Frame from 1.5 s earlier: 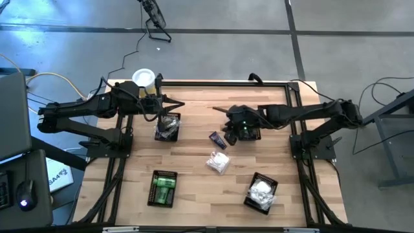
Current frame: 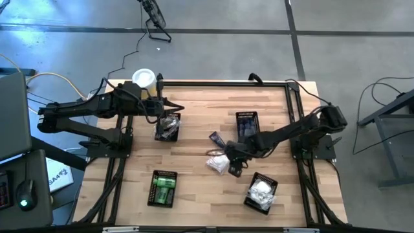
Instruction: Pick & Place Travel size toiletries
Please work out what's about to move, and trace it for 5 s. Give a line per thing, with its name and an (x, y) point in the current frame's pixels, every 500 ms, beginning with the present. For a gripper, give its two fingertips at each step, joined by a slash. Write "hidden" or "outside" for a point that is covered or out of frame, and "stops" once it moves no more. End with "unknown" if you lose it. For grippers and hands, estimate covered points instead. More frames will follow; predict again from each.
white toiletry packet in clear plastic: (218, 162) (218, 162) (218, 162) (219, 160) (230, 163) (243, 167) (257, 171) (258, 180) (259, 189) stops
robot's right gripper: (229, 164)/(232, 158) (224, 164)/(226, 157) (225, 163)/(226, 158) (226, 161)/(226, 161) (226, 156)/(226, 156) (243, 156)/(243, 156) (263, 169)/(263, 169) (268, 179)/(268, 179) (270, 191)/(270, 191) (269, 195)/(269, 195) (270, 193)/(271, 192)

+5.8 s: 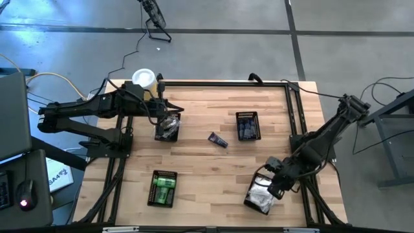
robot's right gripper: (273, 189)/(274, 187) (276, 194)/(276, 194) (257, 190)/(257, 190) (242, 188)/(242, 188) (242, 192)/(242, 192) (243, 195)/(243, 195) (250, 199)/(250, 199) (250, 181)/(250, 181) (266, 189)/(266, 189) (285, 188)/(285, 188) (282, 188)/(282, 188)

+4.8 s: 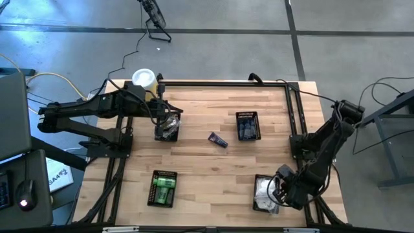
robot's left gripper: (184, 111)/(184, 111) (184, 111)/(184, 111) (184, 111)/(184, 111) (184, 111)/(184, 111) (184, 111)/(184, 111) (187, 113)/(187, 113) (187, 114)/(187, 114) (187, 114)/(187, 114) (179, 108)/(179, 108) stops
robot's right gripper: (284, 188)/(284, 188) (280, 186)/(280, 186) (276, 184)/(276, 184) (285, 182)/(285, 182) (274, 164)/(274, 164) (252, 149)/(252, 149) (237, 141)/(237, 141) (226, 144)/(226, 144) (222, 139)/(222, 139) (218, 140)/(223, 132) (222, 146)/(227, 138)

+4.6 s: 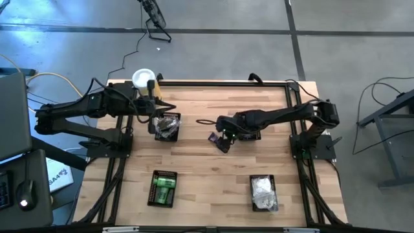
robot's right gripper: (220, 142)/(225, 133) (222, 146)/(227, 137) (221, 146)/(227, 137) (221, 149)/(226, 141) (222, 150)/(227, 143) (222, 149)/(226, 143) (223, 147)/(225, 143) (228, 142)/(231, 137) (243, 128)/(247, 123) (251, 130)/(254, 126) (251, 130)/(256, 124)

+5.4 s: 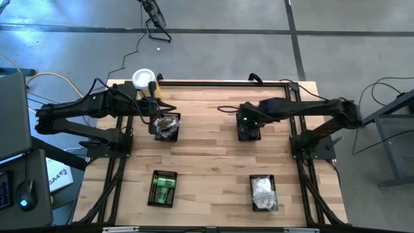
robot's left gripper: (177, 108)/(177, 108) (178, 108)/(178, 108) (178, 109)/(178, 109) (178, 109)/(178, 109) (180, 114)/(180, 114) (186, 119)/(186, 119) (170, 118)/(170, 118) (152, 119)/(152, 119) (147, 121)/(147, 121) (152, 122)/(152, 122) (161, 135)/(161, 135)
robot's right gripper: (248, 124)/(249, 122) (228, 116)/(228, 116) (222, 112)/(222, 112) (225, 107)/(225, 107) (224, 118)/(224, 118) (225, 124)/(225, 124) (235, 123)/(235, 123) (249, 120)/(249, 120) (259, 119)/(259, 119) (266, 117)/(266, 117) (277, 114)/(277, 114)

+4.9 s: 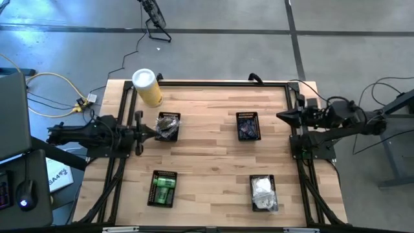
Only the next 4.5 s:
robot's right gripper: (274, 115)/(274, 115) (284, 113)/(284, 113) (295, 110)/(295, 110) (292, 112)/(292, 112) (270, 122)/(270, 122) (263, 129)/(263, 128) stops

